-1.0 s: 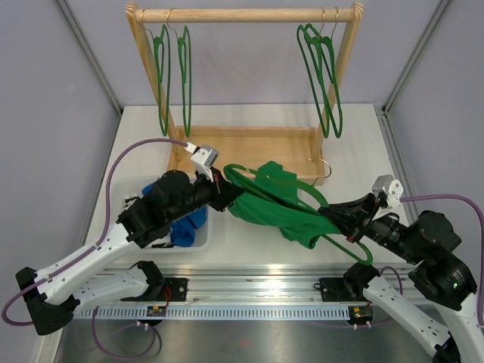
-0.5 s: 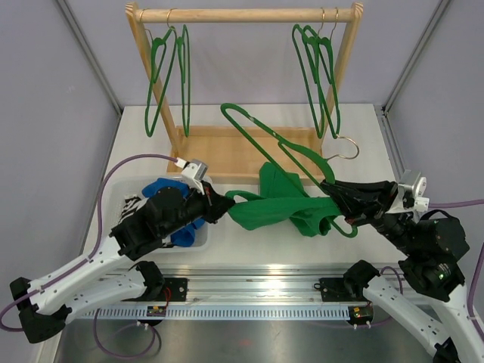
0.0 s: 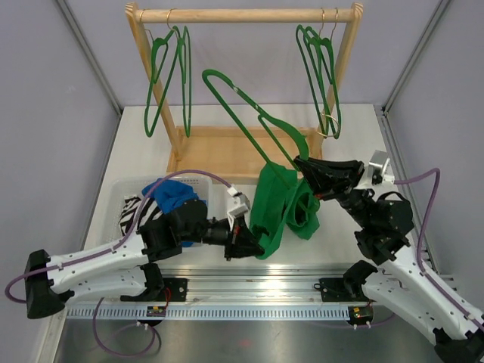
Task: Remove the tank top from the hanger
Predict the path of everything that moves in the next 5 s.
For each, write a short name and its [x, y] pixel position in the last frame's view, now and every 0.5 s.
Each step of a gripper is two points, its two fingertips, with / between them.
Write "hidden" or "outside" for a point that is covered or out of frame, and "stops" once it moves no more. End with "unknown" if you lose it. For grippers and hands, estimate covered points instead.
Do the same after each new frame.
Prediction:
green tank top: [281, 207] [291, 242] [280, 229] [277, 230] [276, 231] [276, 231] [275, 230] [271, 230] [267, 229] [228, 205] [187, 208]
green hanger with gold hook: [269, 136] [340, 87] [311, 98] [304, 86] [301, 77] [298, 77] [298, 77] stops
robot's left gripper: [265, 251]/[265, 251] [252, 290]/[252, 290] [238, 221]/[239, 222] [216, 219]/[241, 231] [202, 219]/[227, 232] [211, 218]/[236, 231] [253, 223]/[277, 238] [279, 239]/[282, 241] [267, 214]/[267, 214] [218, 174]/[218, 174] [146, 180]/[146, 180]
robot's right gripper: [299, 156]/[299, 156] [352, 118]/[352, 118] [326, 107]/[326, 107] [308, 91]/[308, 91] [304, 60]/[304, 60] [291, 71]/[318, 70] [334, 131]/[365, 121] [337, 183]/[364, 169] [342, 189]/[369, 174] stops

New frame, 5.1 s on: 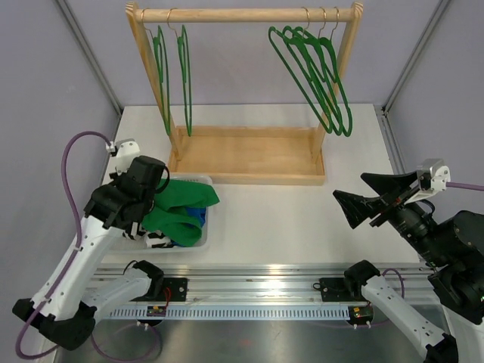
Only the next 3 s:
green tank top: [176, 210] [169, 212] [166, 213] stops
robot's left gripper: [131, 188]/[131, 188] [134, 201]/[134, 201] [110, 208]/[136, 193] [99, 193]/[129, 177] [105, 211]/[138, 203] [100, 215]/[134, 208] [104, 213]/[138, 208]
robot's right gripper: [336, 189]/[362, 173] [325, 192]/[349, 175] [321, 194]/[345, 176] [343, 177]/[375, 177] [357, 192]/[391, 193] [367, 202]/[401, 204] [364, 200]/[398, 202]

